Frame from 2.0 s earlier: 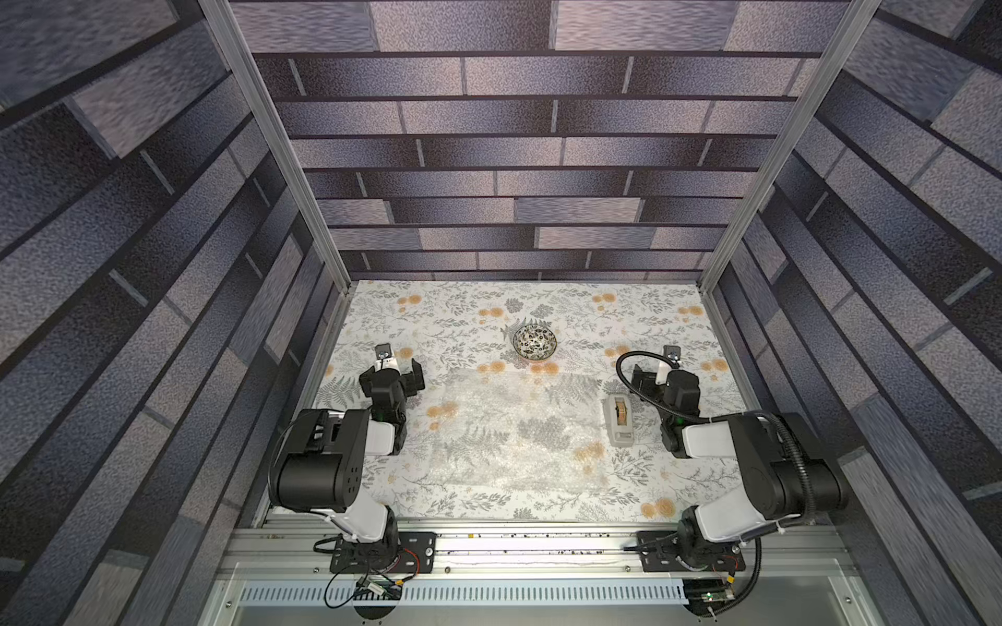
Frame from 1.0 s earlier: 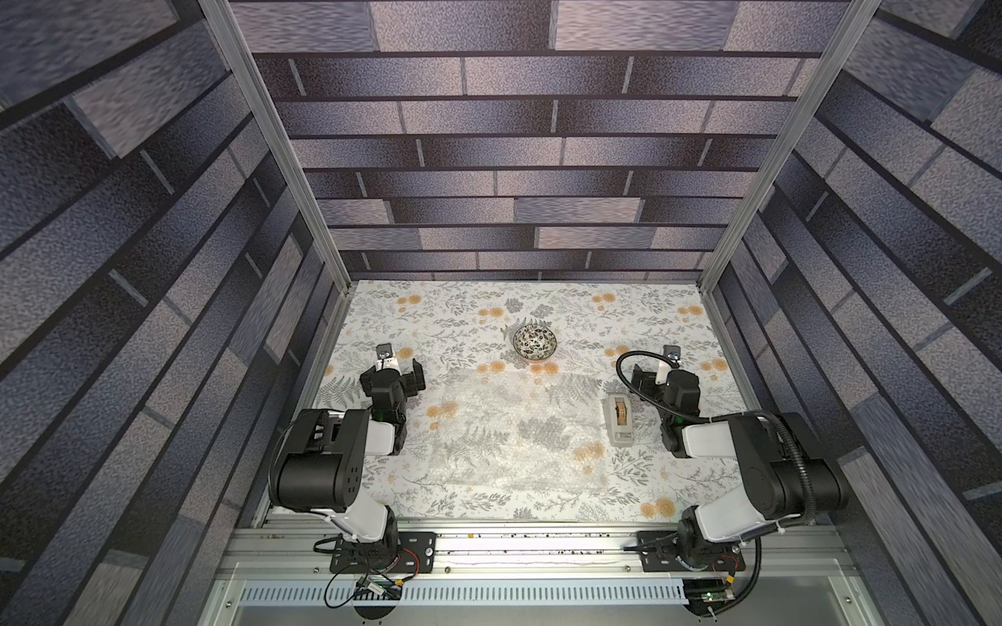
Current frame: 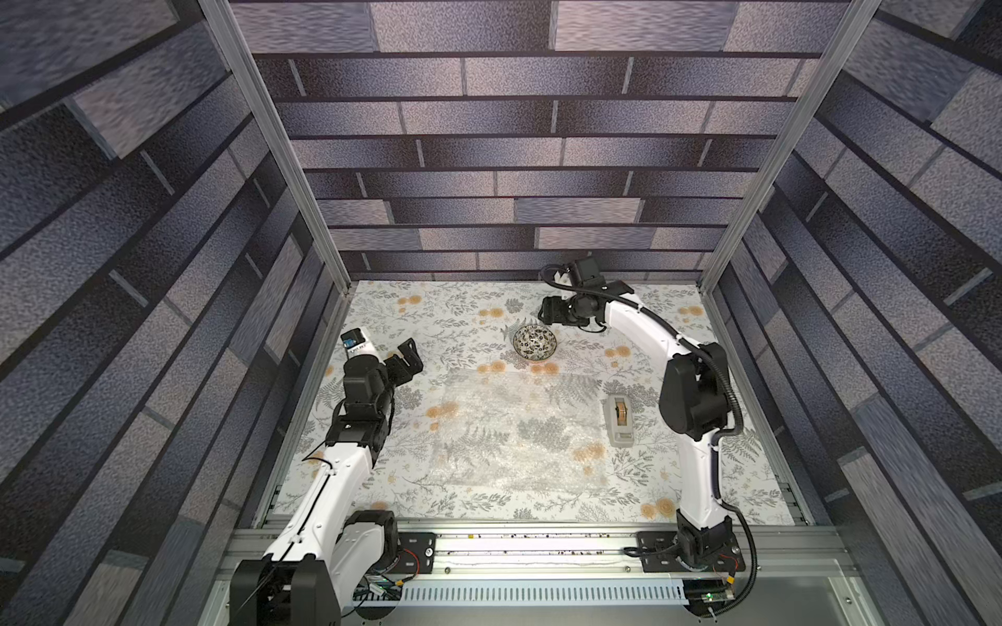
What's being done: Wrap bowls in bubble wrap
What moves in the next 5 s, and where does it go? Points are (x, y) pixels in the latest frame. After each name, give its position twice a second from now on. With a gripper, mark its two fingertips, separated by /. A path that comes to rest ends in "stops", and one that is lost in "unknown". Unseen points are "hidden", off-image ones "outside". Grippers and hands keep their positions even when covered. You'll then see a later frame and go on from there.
black-and-white patterned bowl: (534, 341) (534, 341) (533, 347) (524, 385) (526, 421) (521, 431) (519, 436) (518, 437) (518, 436) (520, 434) (521, 417)
robot's left gripper: (378, 357)/(412, 341) (395, 368)/(423, 349) (392, 372)/(424, 355) (403, 368)/(434, 352) (411, 367)/(443, 353) (410, 368)/(442, 354) (411, 368)/(442, 353) (422, 379)/(456, 368) (451, 391)/(453, 390) (466, 393)/(466, 393) (458, 384)/(458, 384)
robot's right gripper: (543, 314)/(566, 316) (548, 349)/(561, 350) (552, 348)/(553, 348) (542, 385)/(543, 385) (542, 421)/(543, 421) (538, 430)/(539, 429) (532, 432)/(539, 429) (546, 406)/(568, 396) (570, 411)/(570, 411) (568, 416)/(568, 416) (565, 391)/(565, 391)

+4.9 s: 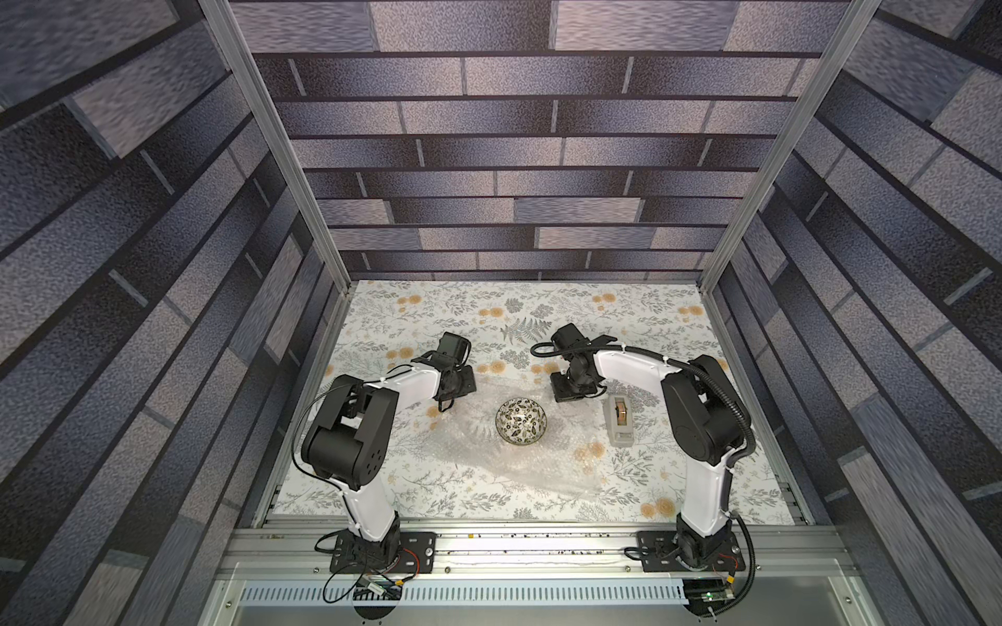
robot's left gripper: (462, 387)/(462, 386) (454, 384)/(454, 384) (439, 390)/(447, 388) (439, 394)/(456, 390) (455, 435)/(456, 435) (446, 464)/(446, 464) (430, 479)/(431, 479) (440, 441)/(447, 439) (453, 436)/(460, 435) (462, 423)/(470, 421) (467, 415)/(477, 413)
robot's right gripper: (564, 397)/(564, 397) (567, 391)/(567, 390) (572, 427)/(586, 427) (586, 450)/(603, 455) (577, 455)/(577, 455) (581, 476)/(581, 476) (593, 488)/(593, 488) (589, 480)/(589, 480) (578, 480)/(578, 480) (594, 499)/(594, 499) (592, 488)/(609, 492)

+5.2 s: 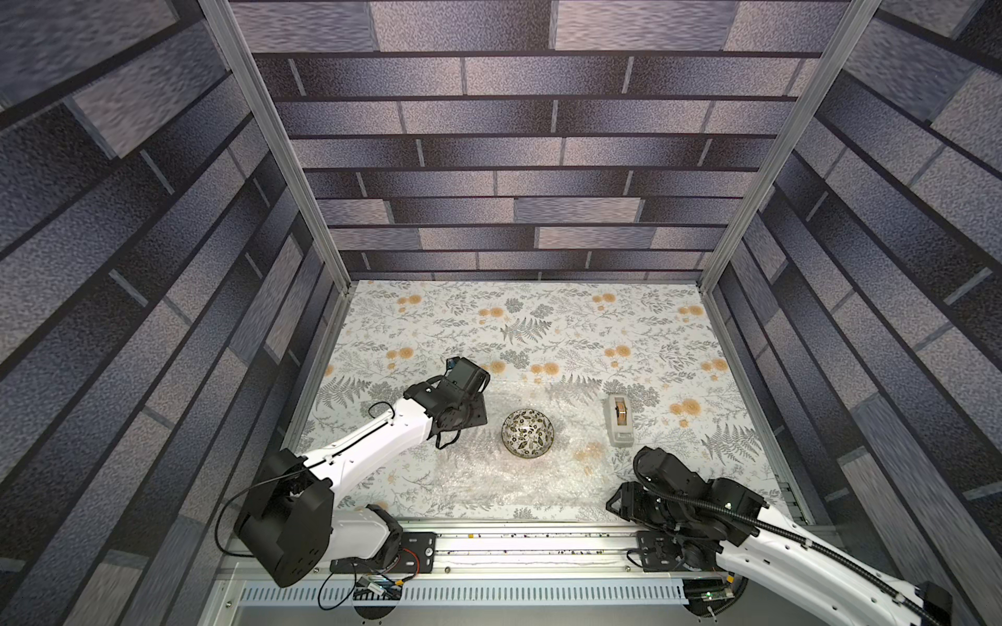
robot's left gripper: (462, 416)/(482, 412) (441, 406)/(479, 396) (438, 410)/(476, 400) (446, 404)/(483, 393) (451, 402)/(490, 394) (457, 407)/(496, 401) (458, 422)/(497, 419) (464, 432)/(503, 429) (467, 433)/(506, 431) (482, 431)/(520, 429) (486, 429)/(524, 430)
robot's right gripper: (608, 507)/(627, 515) (601, 500)/(614, 507) (603, 485)/(603, 485) (552, 431)/(553, 431) (504, 403)/(504, 403) (498, 412)/(498, 412) (498, 417)/(500, 417) (500, 420)/(514, 420) (504, 420)/(521, 420) (497, 378)/(514, 380) (577, 364)/(595, 368)

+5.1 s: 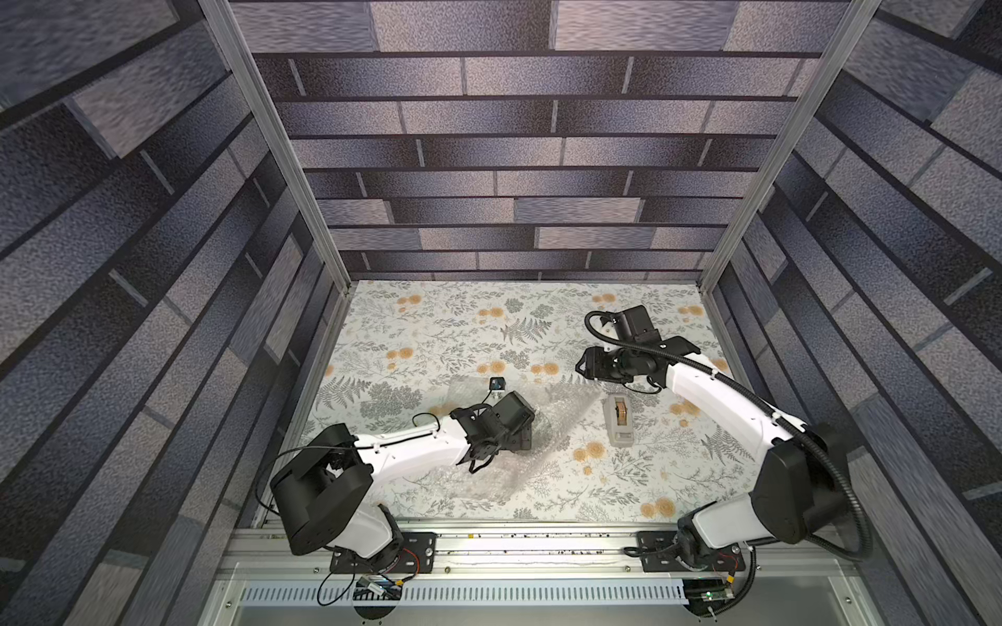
robot's right gripper: (576, 368)/(594, 371) (592, 367)/(609, 371) (594, 374)/(608, 379) (593, 378)/(603, 383) (592, 383)/(601, 388) (591, 391)/(592, 391) (584, 376)/(584, 376) (572, 376)/(573, 376) (566, 394)/(566, 394) (559, 397)/(559, 397) (529, 429)/(529, 429)

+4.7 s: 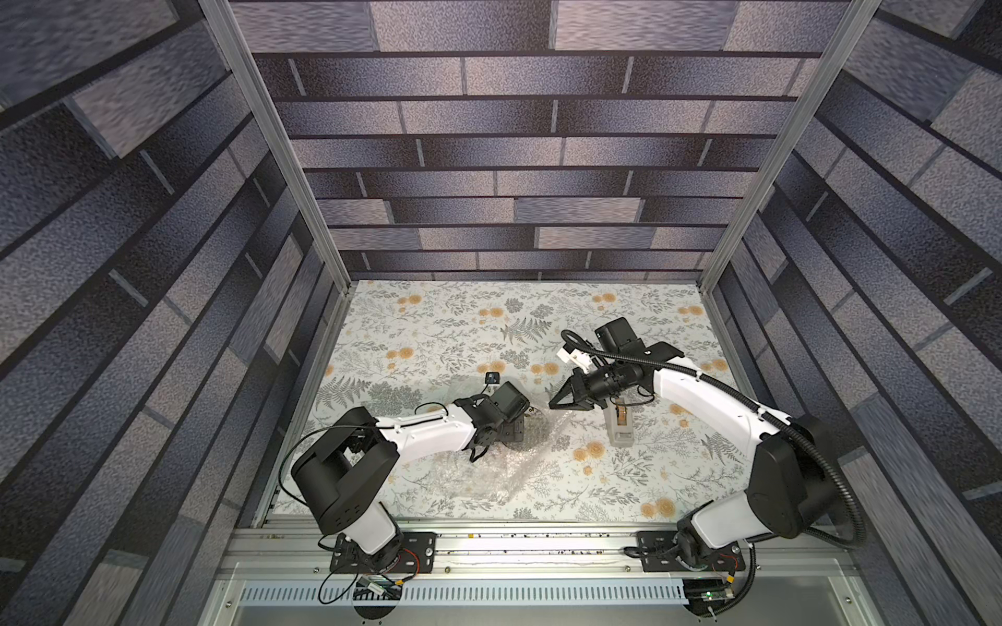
robot's left gripper: (477, 423)/(514, 424) (475, 421)/(513, 422) (458, 410)/(497, 408) (458, 411)/(498, 409) (464, 412)/(504, 411) (456, 406)/(496, 401) (470, 415)/(509, 412) (471, 415)/(510, 412) (475, 418)/(513, 415) stops
robot's right gripper: (550, 407)/(551, 407) (520, 429)/(520, 430) (515, 429)/(515, 429) (505, 441)/(505, 441) (500, 444)/(500, 444) (499, 444)/(499, 444) (502, 450)/(502, 450) (505, 449)/(516, 453) (498, 436)/(510, 441) (537, 401)/(552, 405) (542, 424)/(565, 427)

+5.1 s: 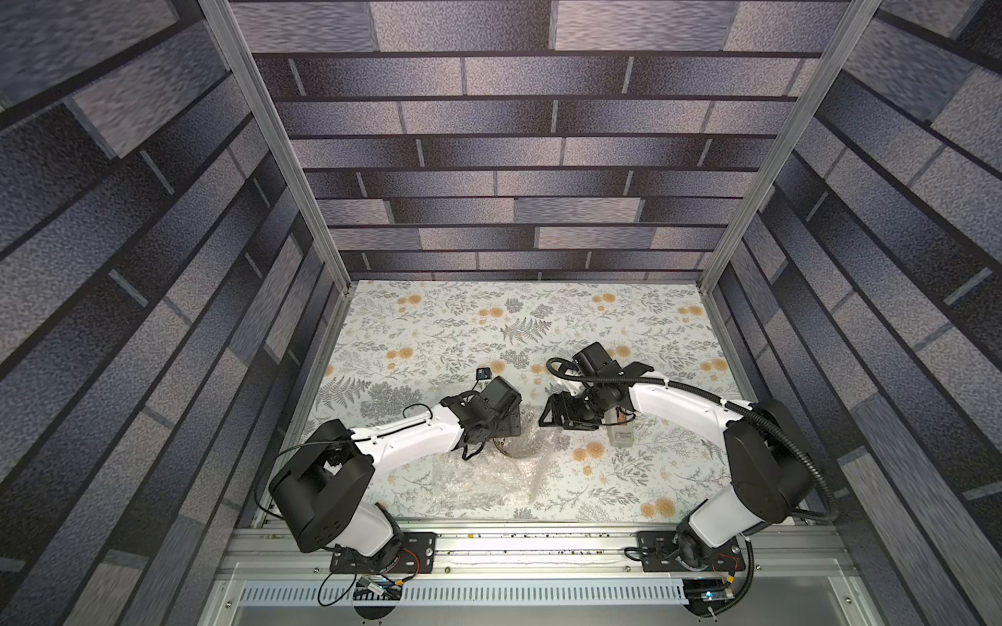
black-and-white patterned bowl: (520, 434) (520, 434) (521, 435) (521, 435) (523, 435) (523, 435) (523, 435) (522, 435) (517, 431) (509, 408) (512, 398)
clear bubble wrap sheet: (495, 440) (495, 440) (495, 440) (495, 440) (495, 440) (495, 440) (495, 438) (496, 439) (493, 436) (487, 419) (493, 413)
robot's left gripper: (475, 422)/(514, 420) (475, 422)/(513, 420) (464, 411)/(503, 407) (413, 401)/(451, 388) (422, 402)/(443, 391) (448, 388)/(457, 384) (453, 383)/(455, 382) (480, 384)/(484, 383) (494, 391)/(498, 391) (478, 360)/(483, 360) (507, 367)/(512, 369)
robot's right gripper: (541, 423)/(564, 427) (536, 429)/(550, 431) (535, 438)/(544, 438) (534, 440)/(541, 440) (534, 441)/(541, 441) (535, 442)/(540, 441) (535, 442)/(540, 441) (535, 441)/(539, 441) (533, 434)/(536, 434) (528, 409)/(530, 408) (529, 400)/(531, 400)

